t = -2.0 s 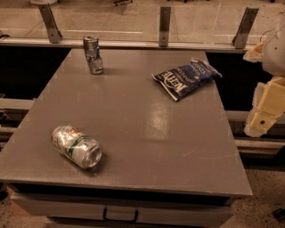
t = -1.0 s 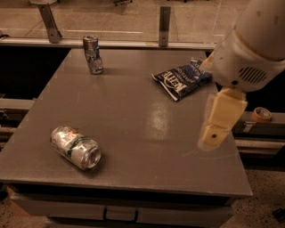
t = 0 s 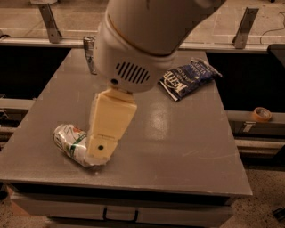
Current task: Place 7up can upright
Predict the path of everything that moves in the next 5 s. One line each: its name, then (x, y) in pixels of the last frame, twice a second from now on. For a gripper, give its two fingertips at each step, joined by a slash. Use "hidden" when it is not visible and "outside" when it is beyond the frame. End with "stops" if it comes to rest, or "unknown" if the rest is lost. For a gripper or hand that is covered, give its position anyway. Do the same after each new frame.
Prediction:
white and green 7up can: (79, 145) (74, 149) (74, 149) (74, 149) (74, 149) (74, 149) (77, 147) (76, 149) (80, 147) (90, 127) (106, 89)
robot gripper with cream fingers: (95, 162)/(108, 78) (87, 158)/(102, 77) (67, 144)/(90, 78) (54, 136)/(85, 82) (50, 140)/(84, 89) (47, 145)/(84, 96) (42, 154)/(81, 105) (47, 154)/(79, 120) (53, 149)/(77, 131) (63, 127)/(87, 111) (78, 86)/(102, 71)

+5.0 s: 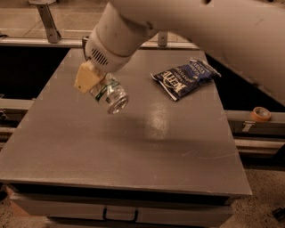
white and green 7up can: (106, 89) (110, 62) (114, 50) (124, 30) (129, 12) (126, 15) (121, 28) (118, 38) (117, 42) (115, 54) (116, 66)
robot gripper with cream fingers: (78, 86)/(102, 71) (82, 59)/(106, 44) (85, 48)/(109, 33) (98, 27)/(121, 13) (105, 8)/(127, 0) (102, 9)/(124, 0) (99, 22)/(117, 0) (99, 29)/(112, 7) (99, 34)/(114, 11) (97, 47)/(111, 24) (99, 61)/(111, 38)

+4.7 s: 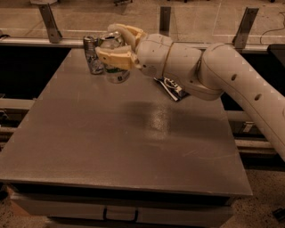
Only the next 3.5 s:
white and green 7up can: (114, 57) (117, 70) (120, 82) (123, 90) (127, 93) stops
robot gripper with cream fingers: (97, 51)/(110, 28) (101, 66)/(112, 42) (105, 80)/(114, 57) (109, 88)/(117, 65) (113, 100)/(124, 63) (124, 109)/(141, 52) (158, 86)/(186, 22) (184, 64)/(218, 0)

